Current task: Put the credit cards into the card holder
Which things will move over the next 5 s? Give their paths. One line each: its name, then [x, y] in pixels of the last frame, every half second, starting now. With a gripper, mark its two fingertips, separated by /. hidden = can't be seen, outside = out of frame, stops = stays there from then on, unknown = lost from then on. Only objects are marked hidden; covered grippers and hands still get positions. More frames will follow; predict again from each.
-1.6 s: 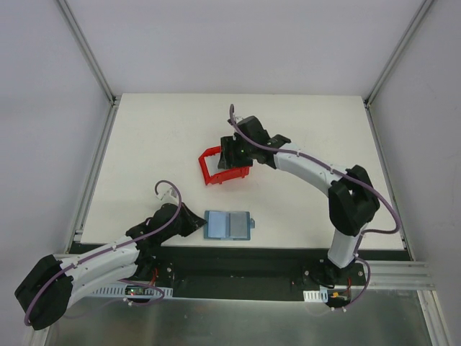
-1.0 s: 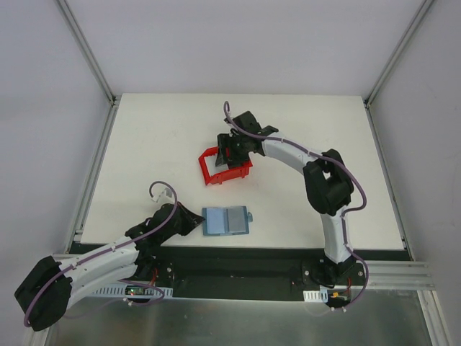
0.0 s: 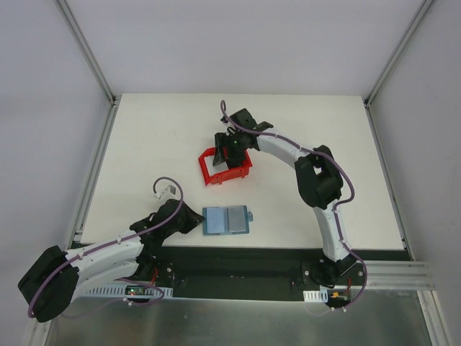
black credit card: hidden hidden hidden [227, 157] [234, 157] [237, 177] [230, 210] [230, 216] [230, 221] stops
robot's right gripper: [215, 165]/[227, 164] [217, 165]/[225, 164] [219, 164]/[223, 163] [225, 158]/[226, 158] [233, 150]/[233, 150] [243, 178]/[243, 178] [231, 209]/[231, 209] [233, 216]/[233, 216] [232, 219]/[232, 219] [232, 223]/[232, 223] [234, 220]/[234, 220]

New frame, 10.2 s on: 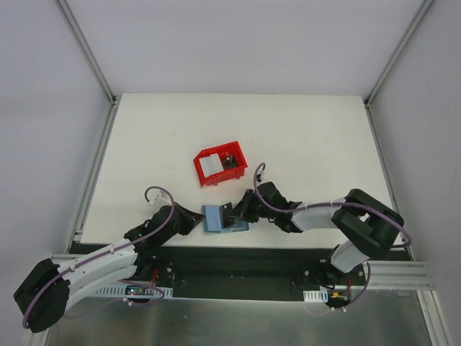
black credit card: [227, 216] [227, 217] [226, 218] [225, 219] [223, 219] [217, 220] [214, 221] [214, 221] [216, 221] [218, 222] [220, 225]
robot's right gripper: [228, 214]/[229, 214] [226, 215]/[231, 217] [224, 219]/[231, 219] [227, 220]/[235, 219] [222, 222]/[230, 221] [216, 222]/[223, 220] [215, 226]/[222, 224] [218, 223]/[222, 222] [226, 221]/[231, 220] [219, 220]/[228, 217] [219, 221]/[227, 219]

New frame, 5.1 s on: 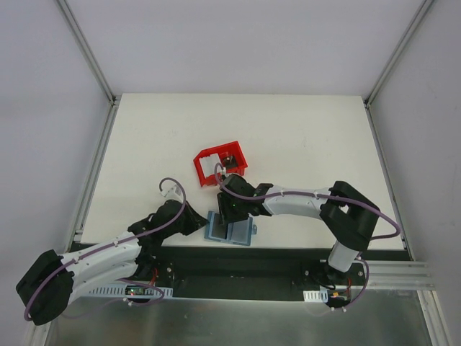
blue card holder: [229, 228] [231, 228] [231, 225] [229, 220] stops
black credit card: [220, 226] [222, 228] [222, 225] [220, 219] [220, 218] [220, 218] [220, 218] [220, 218] [220, 218] [222, 217] [227, 216]
robot's right gripper: [220, 222]/[229, 220] [222, 222]/[230, 221] [221, 222]/[230, 220] [215, 217]/[225, 213] [213, 219]/[225, 215] [210, 219]/[222, 215] [211, 219]/[223, 214] [211, 216]/[221, 213] [211, 219]/[222, 215] [214, 218]/[223, 214] [221, 214]/[229, 210]

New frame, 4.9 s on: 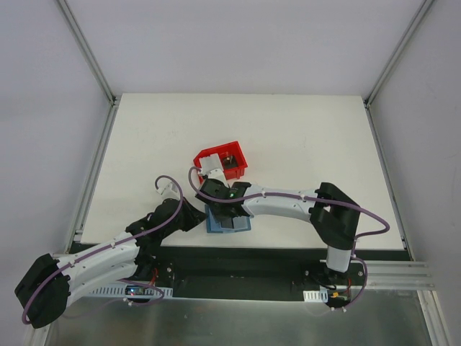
black credit card: [226, 216] [230, 216] [234, 216] [237, 217] [237, 217] stops
robot's right gripper: [220, 214]/[228, 211] [225, 212]/[233, 208] [235, 211]/[243, 208] [240, 212]/[248, 210] [229, 209]/[240, 206] [219, 183]/[232, 180] [214, 164]/[227, 162] [209, 164]/[223, 163] [211, 165]/[221, 164] [214, 163]/[221, 163] [216, 161]/[220, 161]

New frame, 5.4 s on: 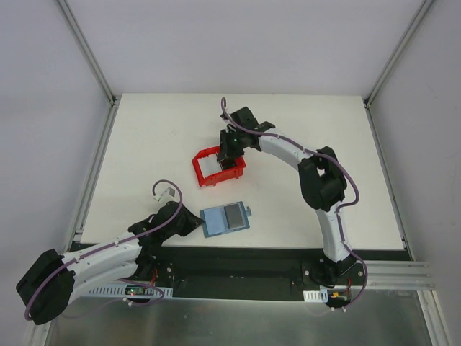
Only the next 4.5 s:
silver credit card: [219, 162] [221, 158] [227, 152] [234, 179] [236, 205] [232, 213] [230, 216] stops
robot's right gripper: [219, 160]/[220, 160] [224, 154]/[224, 154] [230, 149]/[230, 149] [237, 167]/[237, 167] [239, 210]/[239, 210] [236, 208]/[236, 208] [235, 212]/[235, 212] stops

